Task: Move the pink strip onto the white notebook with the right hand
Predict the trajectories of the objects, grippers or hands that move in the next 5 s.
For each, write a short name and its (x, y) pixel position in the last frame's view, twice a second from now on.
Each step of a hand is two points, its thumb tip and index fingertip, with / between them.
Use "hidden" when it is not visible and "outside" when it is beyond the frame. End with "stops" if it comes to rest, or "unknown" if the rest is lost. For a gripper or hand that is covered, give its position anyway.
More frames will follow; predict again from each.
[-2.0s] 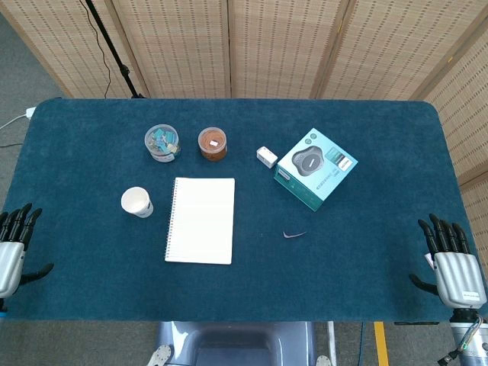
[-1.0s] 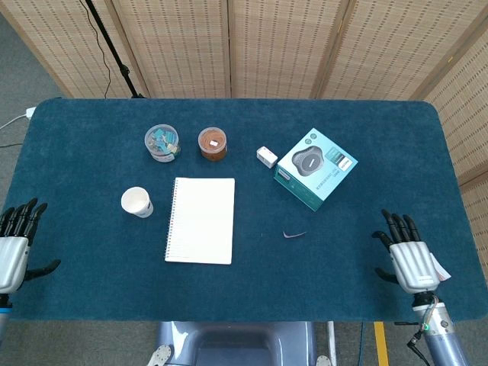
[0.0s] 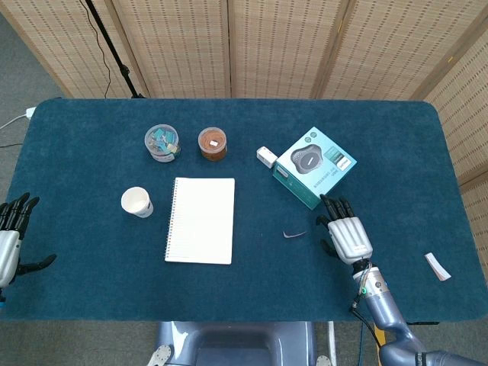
pink strip: (294, 235) (294, 235) (294, 235) (294, 235) (294, 235) (293, 235) (293, 236) (289, 234) (271, 231) (251, 231) hidden
left robot hand: (56, 255)/(39, 198) (56, 256)/(40, 199) (56, 256)/(38, 198) (56, 256)/(38, 198) (57, 256)/(38, 198) (57, 256)/(38, 199) (57, 256)/(38, 199) (56, 257)/(37, 199) (55, 257)/(36, 199) (50, 257)/(28, 199) (42, 255)/(18, 197)
right robot hand: (322, 241)/(316, 223) (314, 244)/(308, 229) (303, 240)/(295, 231) (295, 237)/(289, 231) (293, 235)/(289, 231) (292, 235)/(289, 232) (292, 236)/(290, 232) (290, 233)/(287, 229) (273, 230)/(269, 225) (241, 230)/(236, 224) (211, 231)/(204, 223)

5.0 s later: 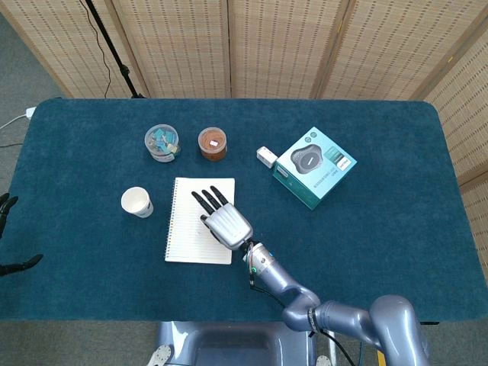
left robot hand: (42, 255)/(18, 197) (42, 255)/(18, 197) (43, 255)/(18, 197) (43, 255)/(19, 198) (48, 255)/(27, 197) (66, 248)/(55, 204) (101, 236)/(79, 230) (123, 246)/(140, 192) (146, 255)/(166, 213) (186, 267)/(197, 229) (203, 263)/(201, 232)
right robot hand: (211, 231)/(204, 223) (204, 239)/(197, 233) (207, 236)/(201, 229) (210, 236)/(194, 222) (225, 223)/(204, 199) (278, 212)/(253, 173) (361, 224)/(348, 177) (400, 257)/(404, 204) (409, 262)/(421, 209) (413, 261)/(426, 207) (413, 261)/(428, 207)

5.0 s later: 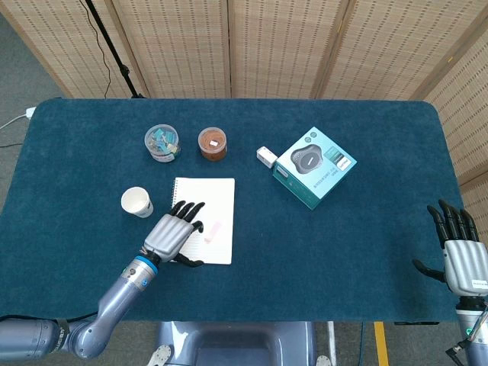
left robot hand: (203, 263)/(201, 232) (208, 265)/(207, 236) (213, 266)/(210, 237) (211, 267)/(208, 240) (209, 268)/(205, 241) (206, 269)/(203, 241) (206, 269)/(203, 241) (205, 268)/(202, 240) (206, 270)/(203, 243) (206, 271)/(202, 243) (199, 261)/(196, 228)

